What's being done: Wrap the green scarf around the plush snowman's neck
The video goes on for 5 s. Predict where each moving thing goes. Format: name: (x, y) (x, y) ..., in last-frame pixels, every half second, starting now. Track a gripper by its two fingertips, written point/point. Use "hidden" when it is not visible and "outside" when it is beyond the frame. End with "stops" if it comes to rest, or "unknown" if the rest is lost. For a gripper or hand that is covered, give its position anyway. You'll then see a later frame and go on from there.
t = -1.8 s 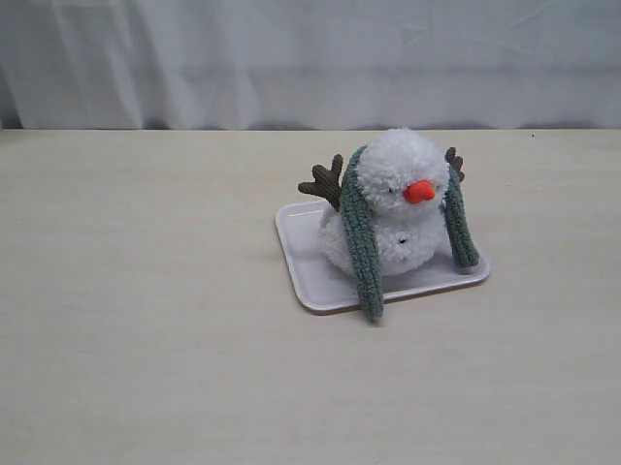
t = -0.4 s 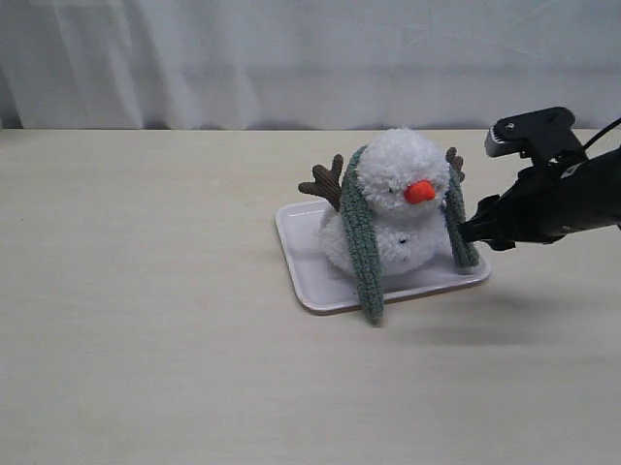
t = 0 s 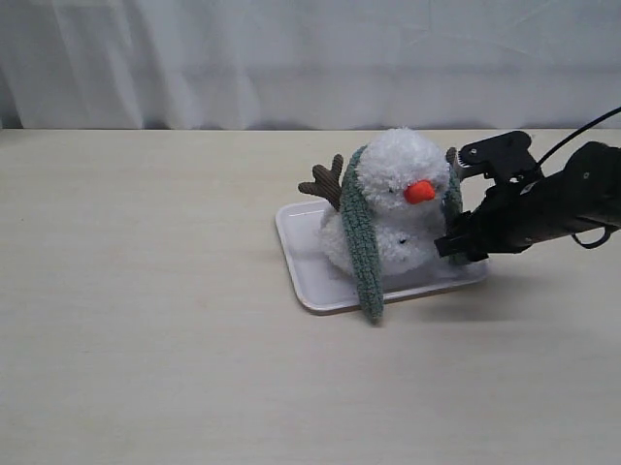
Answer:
white plush snowman: (390, 204) (385, 206) (377, 210) (378, 218) (379, 226) (379, 231) stops
green knitted scarf: (395, 231) (388, 235) (376, 239) (375, 245) (373, 250) (372, 255) (376, 264) (379, 268) stops
white rectangular tray: (378, 249) (378, 249) (371, 250) (370, 260) (369, 270) (369, 276) stops
robot's right gripper: (446, 248)/(483, 234) (432, 267)/(436, 266) (413, 290)/(416, 288) (413, 289)/(416, 288) (416, 229)/(427, 223) (394, 290)/(434, 267) (378, 288)/(419, 268) (329, 173)/(339, 165) (338, 154)/(341, 152) (329, 169)/(332, 167) (330, 141)/(334, 140)

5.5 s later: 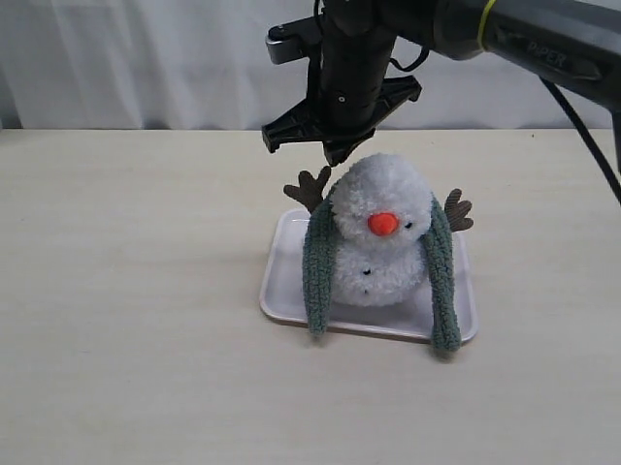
white plush snowman: (379, 232) (381, 232) (382, 232) (389, 238) (397, 245) (396, 244) stops
green knitted scarf: (379, 268) (381, 269) (382, 270) (391, 275) (402, 281) (403, 277) (402, 271) stops
white rectangular tray: (369, 276) (370, 276) (371, 276) (377, 280) (383, 284) stops
robot's right gripper: (328, 161)/(332, 160) (339, 201)/(343, 199) (336, 190)/(339, 189) (343, 182)/(347, 181) (347, 220)/(350, 218) (343, 179)/(346, 177) (384, 52)/(389, 51) outside outside outside outside

